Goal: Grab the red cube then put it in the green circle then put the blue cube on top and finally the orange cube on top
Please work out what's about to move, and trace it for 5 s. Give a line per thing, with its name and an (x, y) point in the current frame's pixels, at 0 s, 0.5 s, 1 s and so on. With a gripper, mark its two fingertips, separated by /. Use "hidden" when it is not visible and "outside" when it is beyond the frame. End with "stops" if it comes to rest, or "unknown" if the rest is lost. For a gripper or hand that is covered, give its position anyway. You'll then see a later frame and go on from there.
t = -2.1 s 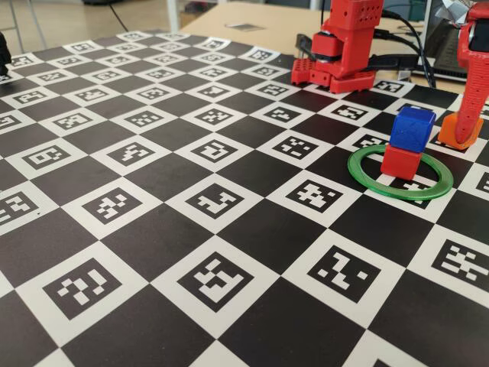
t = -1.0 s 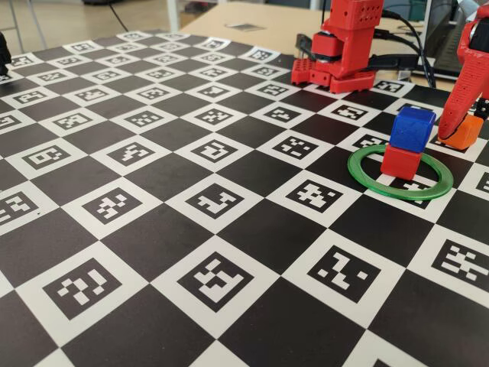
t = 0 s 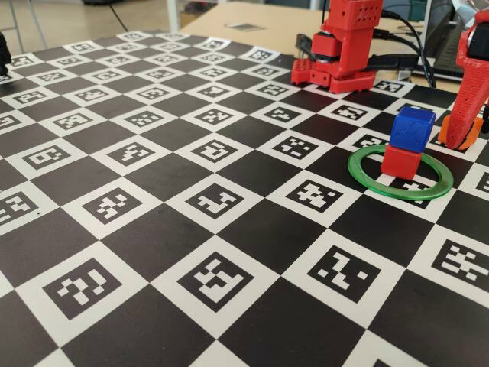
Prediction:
orange cube: (460, 131) (460, 131) (458, 132) (456, 133) (454, 134) (444, 106) (464, 48) (461, 43) (450, 53) (440, 62) (432, 72)
red robot gripper: (452, 149)/(480, 134) (451, 156)/(475, 138) (445, 158)/(471, 139) (447, 158)/(469, 140) (454, 157)/(466, 142) (446, 132)/(455, 116) (474, 72)/(475, 58) (474, 68)/(473, 53) (464, 79)/(463, 63) (454, 90)/(453, 73) (445, 100)/(445, 83)

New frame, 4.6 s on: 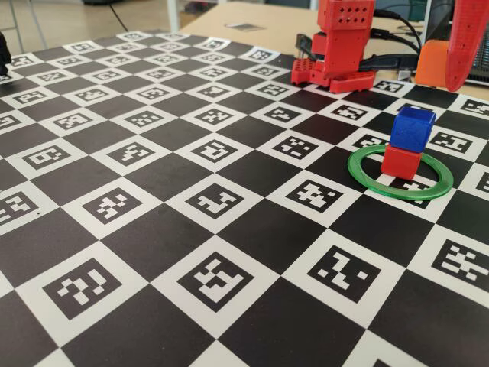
orange cube: (438, 64) (430, 75) (423, 85) (418, 92) (418, 96) stops
red robot gripper: (452, 92)/(451, 75) (443, 103)/(443, 85) (434, 114)/(436, 96) (428, 121)/(432, 103) (428, 125)/(432, 106) (426, 125)/(432, 106) (416, 132)/(436, 106) (423, 80)/(441, 58) (379, 24)/(388, 11) (264, 13)/(261, 11) (270, 52)/(265, 51)

